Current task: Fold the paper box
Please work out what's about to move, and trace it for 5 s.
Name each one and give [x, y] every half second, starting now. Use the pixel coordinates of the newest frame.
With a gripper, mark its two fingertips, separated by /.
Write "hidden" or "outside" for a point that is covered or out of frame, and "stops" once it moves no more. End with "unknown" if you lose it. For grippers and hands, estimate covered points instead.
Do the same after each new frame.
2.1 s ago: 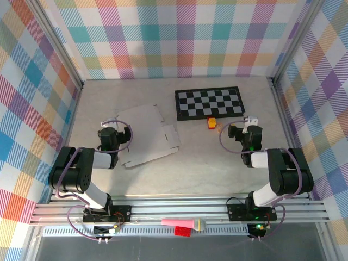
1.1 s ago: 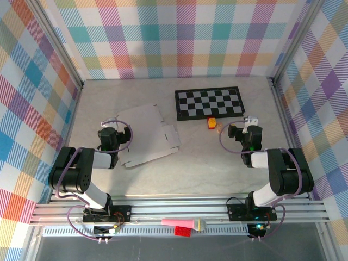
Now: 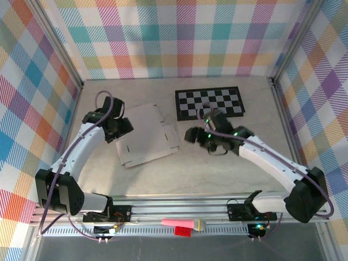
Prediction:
white paper box: [147, 135] [147, 136] [148, 137] [147, 137] [146, 136] [144, 132] [148, 116] [158, 99] [162, 96] [165, 92] [167, 92]
robot's left gripper: [114, 136]/[127, 129] [109, 141]/[115, 135] [117, 143]/[121, 139] [120, 148]/[124, 143] [121, 149]/[125, 144] [118, 151]/[125, 143] [109, 121]/[120, 112] [115, 121]/[129, 122] [120, 108]/[137, 114] [136, 104]/[145, 109] [147, 111]/[147, 111]
robot's right gripper: [187, 137]/[199, 142] [167, 155]/[174, 164] [156, 154]/[162, 164] [155, 151]/[160, 161] [156, 151]/[158, 156] [154, 148]/[154, 149] [146, 121]/[147, 121] [155, 87]/[155, 88] [159, 83]/[159, 83] [163, 87]/[164, 87] [167, 88]/[167, 88]

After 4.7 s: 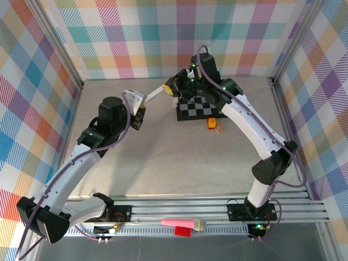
white paper box: [166, 91] [168, 93] [168, 94] [169, 96] [174, 107] [180, 127] [182, 144] [179, 144] [178, 143] stops
robot's left gripper: [142, 106]/[143, 106] [149, 112]/[149, 112] [148, 111]/[149, 111] [145, 110]/[151, 114] [141, 97]/[154, 102] [126, 84]/[135, 81] [136, 107]/[141, 101] [146, 119]/[150, 112] [152, 122]/[157, 116] [155, 123]/[160, 117] [159, 121]/[164, 116]
robot's right gripper: [164, 87]/[164, 87] [167, 86]/[167, 87] [167, 86]/[167, 87] [167, 86]/[167, 86] [178, 100]/[178, 100] [189, 107]/[190, 108] [177, 119]/[177, 119] [174, 118]/[174, 118] stops

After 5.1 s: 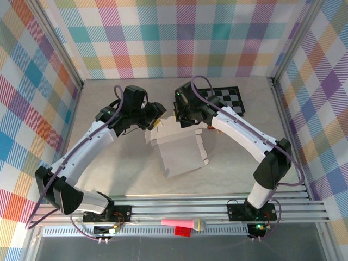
white paper box: [177, 141] [179, 138] [178, 135] [177, 133] [177, 131] [178, 137] [174, 138] [176, 141] [180, 143] [182, 143] [183, 143]
robot's left gripper: [158, 120]/[164, 112] [130, 131]/[130, 128] [151, 133]/[151, 132] [151, 132]/[151, 129] [154, 132]/[154, 129] [149, 141]/[153, 134] [133, 158]/[139, 152] [132, 150]/[135, 148] [138, 151]/[142, 150] [145, 159]/[149, 158] [149, 161]/[154, 161]
robot's right gripper: [176, 115]/[176, 115] [183, 112]/[183, 112] [184, 108]/[184, 108] [184, 106]/[184, 107] [182, 105]/[182, 105] [182, 105]/[182, 105] [170, 111]/[170, 111] [165, 122]/[165, 122] [166, 126]/[166, 127] [169, 134]/[169, 134] [169, 134]/[169, 134]

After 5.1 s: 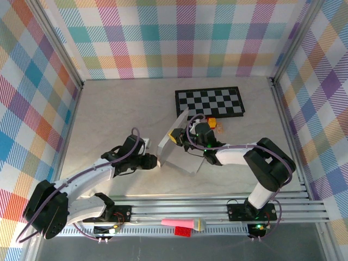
robot's left gripper: [150, 161]/[155, 162] [153, 160]/[158, 161] [156, 159]/[160, 161] [154, 156]/[158, 157] [152, 154]/[156, 156] [152, 153]/[158, 155] [153, 151]/[156, 152] [153, 150]/[157, 150] [153, 148]/[156, 148] [153, 146]/[157, 146] [154, 145]/[154, 145]
robot's right gripper: [169, 134]/[169, 134] [168, 133]/[168, 133] [168, 133]/[168, 133] [167, 131]/[167, 132] [166, 131]/[166, 132] [165, 131]/[165, 132] [163, 130]/[163, 130] [162, 130]/[162, 130] [164, 128]/[164, 128] stops

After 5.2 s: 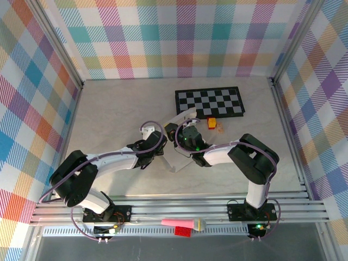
white paper box: [182, 139] [182, 139] [182, 140] [182, 136] [177, 125] [181, 129] [182, 128] stops
robot's left gripper: [154, 144]/[154, 144] [153, 143]/[157, 143] [153, 143]/[153, 143] [152, 136]/[152, 136] [150, 123]/[150, 123] [154, 126]/[154, 126] stops
robot's right gripper: [164, 126]/[164, 126] [164, 127]/[164, 127] [165, 126]/[165, 127] [169, 123]/[174, 134] [196, 92]/[204, 105] [195, 87]/[203, 94] [190, 94]/[198, 101] [190, 94]/[197, 101] [209, 112]/[216, 118] [204, 114]/[209, 119] [200, 117]/[204, 120]

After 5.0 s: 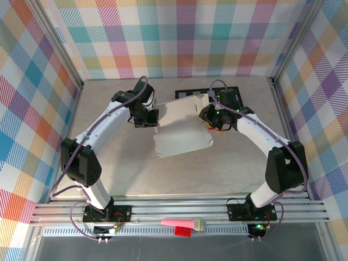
white paper box: [182, 125] [181, 125] [181, 125] [180, 120] [183, 114] [183, 115] [182, 117] stops
robot's right gripper: [200, 117]/[204, 120] [194, 115]/[197, 118] [192, 115]/[196, 117] [217, 91]/[222, 94] [213, 87]/[214, 91] [206, 92]/[207, 95] [198, 96]/[200, 98] [195, 98]/[199, 99] [191, 101]/[197, 101] [190, 103]/[196, 102] [195, 106]/[196, 105]

